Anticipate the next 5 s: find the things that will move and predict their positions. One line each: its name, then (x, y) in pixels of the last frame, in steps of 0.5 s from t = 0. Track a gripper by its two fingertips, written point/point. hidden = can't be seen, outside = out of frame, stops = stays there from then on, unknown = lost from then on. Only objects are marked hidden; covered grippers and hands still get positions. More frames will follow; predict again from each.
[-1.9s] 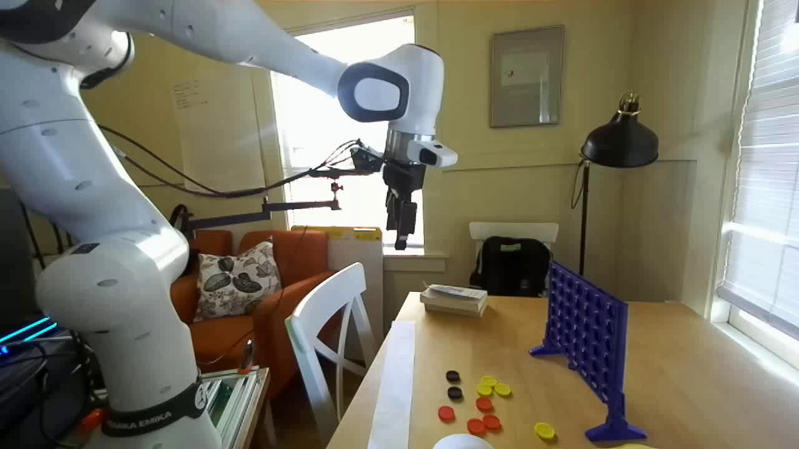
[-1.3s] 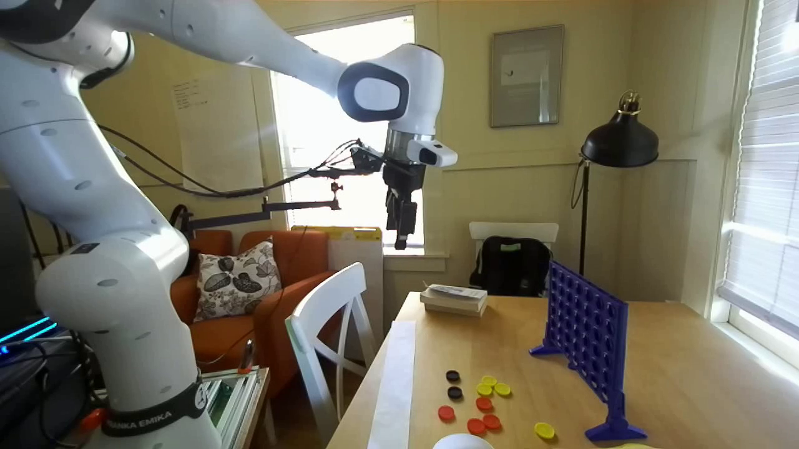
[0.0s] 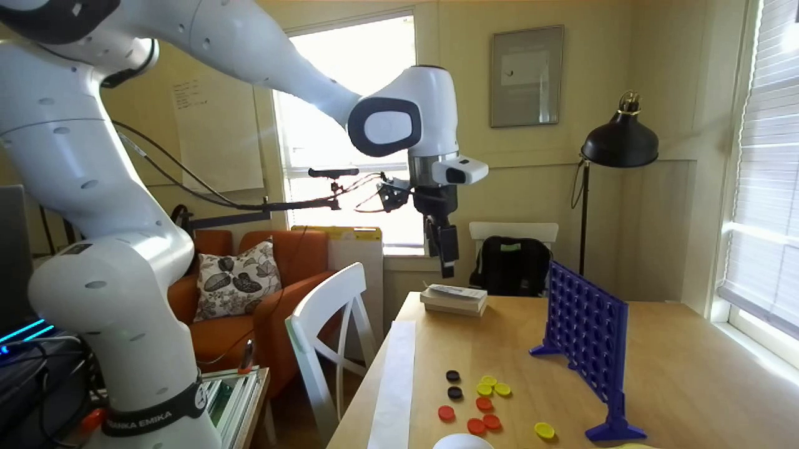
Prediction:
gripper: (449, 276)/(437, 257) (459, 298)/(446, 278) (459, 299)/(446, 278) (470, 306)/(456, 285) (494, 324)/(478, 303) (505, 331)/(488, 308) (507, 334)/(490, 311) (507, 334)/(490, 311) (507, 334)/(490, 311) (530, 338)/(507, 317) (526, 367)/(504, 342)

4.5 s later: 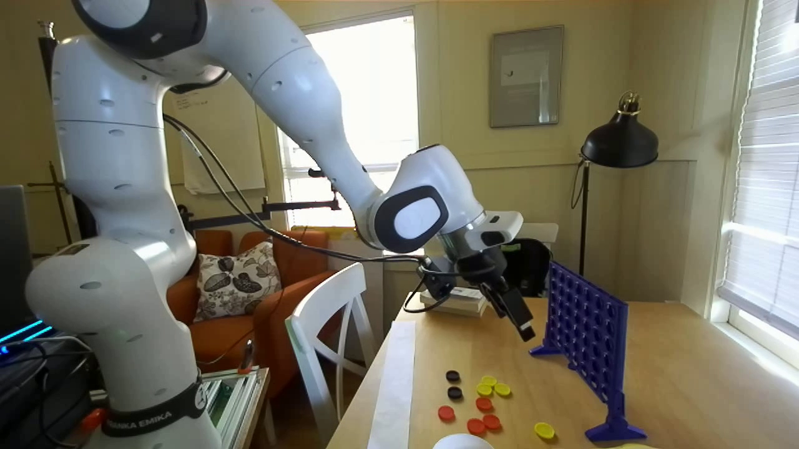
yellow disc: (544, 430) (544, 430) (544, 430) (544, 430) (544, 430) (544, 430) (544, 430) (544, 430) (537, 432) (511, 439) (492, 444)
gripper: (530, 336)/(506, 316) (526, 365)/(504, 340) (537, 394)/(514, 366) (547, 416)/(523, 385) (550, 425)/(524, 393) (555, 430)/(529, 397) (561, 436)/(534, 401) (564, 441)/(537, 406) (561, 437)/(546, 418) (558, 429)/(555, 426) (563, 431)/(555, 421)

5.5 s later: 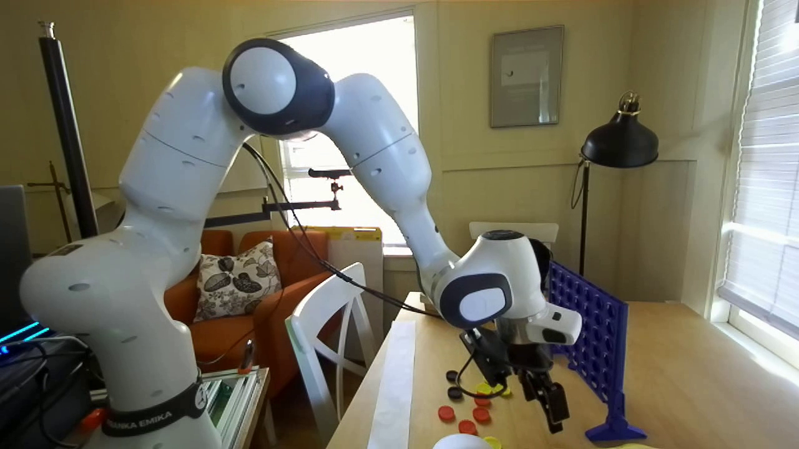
gripper: (557, 429)/(534, 401) (528, 433)/(502, 400) outside/(477, 417) outside/(476, 426) outside/(482, 431) outside/(483, 431) outside/(480, 434) outside/(488, 446) outside/(488, 437) outside/(492, 434) outside/(500, 446)

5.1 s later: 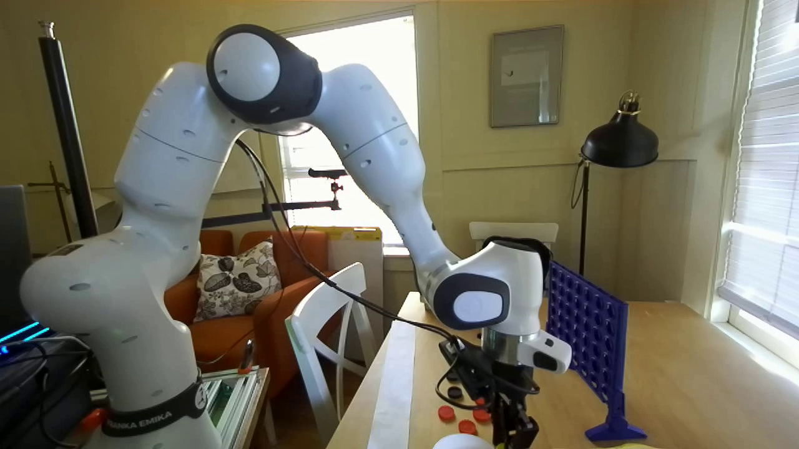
yellow disc: (504, 448) (507, 448) (519, 438) (537, 400) (557, 353) (577, 305) (584, 289) (585, 289) (591, 286) (595, 282) (596, 280)
gripper: outside/(501, 446) outside/(503, 446) outside/(510, 443) (548, 394)/(536, 384) (573, 338)/(560, 332) (588, 305)/(574, 301) (595, 290)/(580, 286) (595, 290)/(581, 286) (599, 288)/(585, 284) (606, 281)/(591, 278) (605, 278)/(590, 275)

